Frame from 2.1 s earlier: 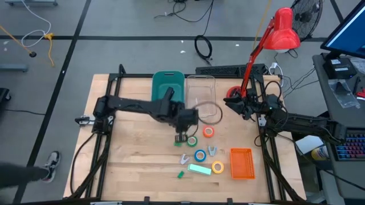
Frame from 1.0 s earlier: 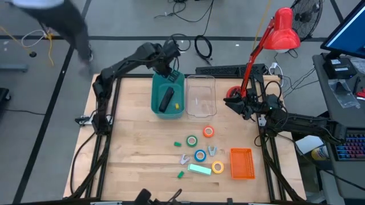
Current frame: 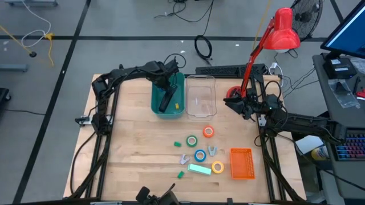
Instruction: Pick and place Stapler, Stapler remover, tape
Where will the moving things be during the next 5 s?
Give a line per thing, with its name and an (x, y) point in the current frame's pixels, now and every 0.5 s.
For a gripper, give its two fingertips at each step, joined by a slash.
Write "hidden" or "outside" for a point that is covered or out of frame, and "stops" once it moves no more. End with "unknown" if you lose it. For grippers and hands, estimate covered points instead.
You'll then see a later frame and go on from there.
robot's left gripper: (163, 86)/(165, 87) (165, 85)/(167, 86) (165, 84)/(167, 86) (166, 82)/(169, 84) (167, 88)/(169, 92) (173, 125)/(173, 130) (175, 143)/(174, 147) (179, 143)/(178, 148) (181, 140)/(179, 148) (181, 140)/(179, 148) (177, 141)/(175, 149)

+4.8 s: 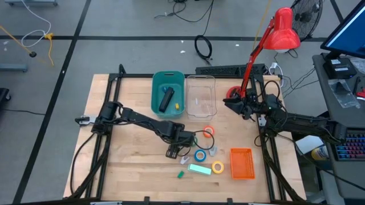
robot's left gripper: (180, 140)/(178, 148) (177, 142)/(176, 147) (175, 142)/(174, 145) (175, 121)/(175, 124) (171, 84)/(173, 85) (174, 93)/(176, 95) (173, 100)/(175, 102) (174, 101)/(175, 103) (173, 102)/(175, 103) (173, 100)/(177, 103) (174, 90)/(179, 95)

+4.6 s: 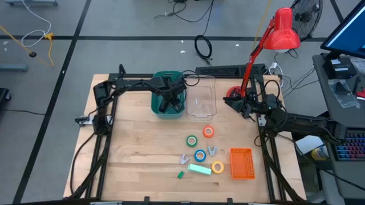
robot's left gripper: (173, 99)/(177, 103) (175, 92)/(179, 96) (176, 127)/(178, 134) (171, 164)/(176, 170) (177, 176)/(182, 180) (178, 171)/(184, 175) (179, 172)/(185, 176) (177, 172)/(182, 176) (178, 173)/(180, 174) (169, 162)/(171, 163) (163, 109)/(165, 110)

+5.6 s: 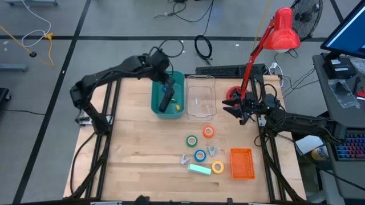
robot's left gripper: (166, 78)/(168, 79) (169, 80)/(170, 81) (165, 86)/(166, 88) (172, 96)/(173, 98) (173, 106)/(173, 107) (173, 108)/(173, 110) (173, 106)/(174, 110) (171, 102)/(173, 107) (172, 88)/(175, 94) (191, 117)/(195, 125) (193, 137)/(197, 145)

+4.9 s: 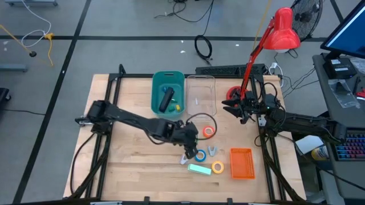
robot's left gripper: (194, 136)/(198, 144) (191, 135)/(195, 143) (191, 135)/(193, 143) (192, 139)/(193, 147) (192, 143)/(193, 149) (193, 141)/(193, 143) (206, 125)/(206, 127) (214, 110)/(214, 111) (215, 105)/(215, 106) stops
robot's right gripper: (223, 107)/(222, 102) (223, 107)/(222, 102) (223, 110)/(221, 106) (222, 111)/(221, 107) (222, 111)/(221, 107) (222, 111)/(220, 107) (227, 113)/(225, 107) (223, 111)/(221, 103) (221, 105)/(219, 97) (216, 104)/(214, 97) (216, 104)/(212, 98)

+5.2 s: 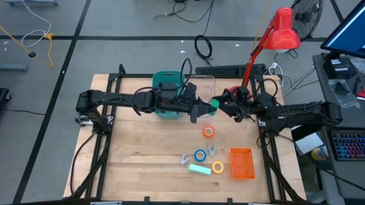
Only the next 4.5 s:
green tape roll: (213, 106) (214, 106) (214, 106) (215, 105) (214, 106) (210, 101) (203, 92) (196, 88) (196, 87) (200, 87)
robot's left gripper: (216, 107)/(216, 107) (216, 104)/(216, 105) (218, 105)/(218, 106) (218, 105)/(218, 106) (214, 100)/(215, 104) (193, 90)/(196, 95) (180, 92)/(183, 96) (162, 91)/(164, 94) (149, 89)/(151, 93) (148, 89)/(150, 93)
robot's right gripper: (216, 103)/(212, 98) (214, 105)/(211, 99) (213, 105)/(210, 100) (212, 104)/(211, 103) (211, 104)/(211, 103) (208, 100)/(208, 100) (206, 88)/(207, 87) (198, 87)/(198, 86) (200, 85)/(200, 85) (205, 86)/(205, 86)

